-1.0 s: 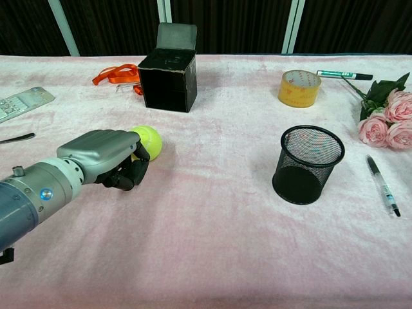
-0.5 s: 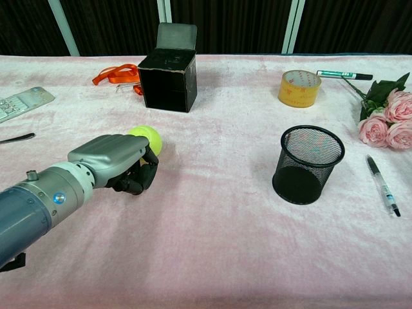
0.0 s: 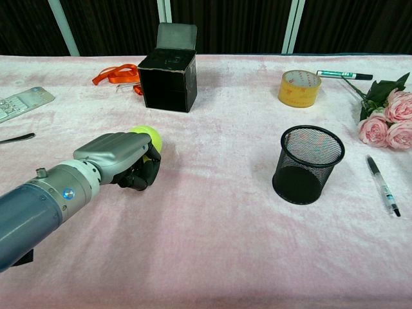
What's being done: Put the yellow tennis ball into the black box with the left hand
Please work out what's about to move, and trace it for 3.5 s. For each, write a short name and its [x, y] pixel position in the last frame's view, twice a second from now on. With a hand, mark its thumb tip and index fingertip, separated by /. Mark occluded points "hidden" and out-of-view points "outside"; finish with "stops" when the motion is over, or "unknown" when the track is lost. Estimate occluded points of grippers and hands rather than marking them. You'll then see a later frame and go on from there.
yellow tennis ball: [144, 143] [138, 135] [151, 112] [161, 99] hidden hidden hidden [174, 86]
left robot hand: [144, 185]/[149, 182] [144, 178]/[147, 175] [158, 151]/[161, 148] [164, 129]/[168, 126] [176, 113]/[179, 109] [175, 111]/[178, 107] [170, 117]/[173, 114] [165, 122]/[169, 119]

